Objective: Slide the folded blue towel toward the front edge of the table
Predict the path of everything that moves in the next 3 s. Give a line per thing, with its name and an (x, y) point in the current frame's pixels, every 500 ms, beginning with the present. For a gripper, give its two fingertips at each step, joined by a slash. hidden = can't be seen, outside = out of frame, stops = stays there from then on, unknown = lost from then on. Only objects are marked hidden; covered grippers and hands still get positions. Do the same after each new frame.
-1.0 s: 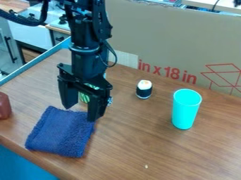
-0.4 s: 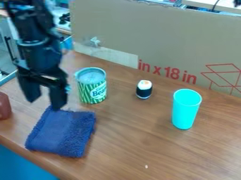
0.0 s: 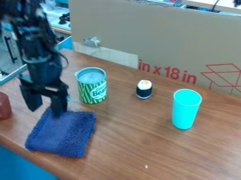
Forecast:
folded blue towel: (62, 132) (62, 132) (63, 133) (81, 147) (105, 163) (113, 174) (115, 176)
black robot gripper: (34, 110)/(58, 117) (41, 118)/(64, 126) (48, 126)/(71, 135) (77, 146)/(100, 157) (105, 162)/(129, 175) (112, 169)/(135, 179) (101, 155)/(124, 170)

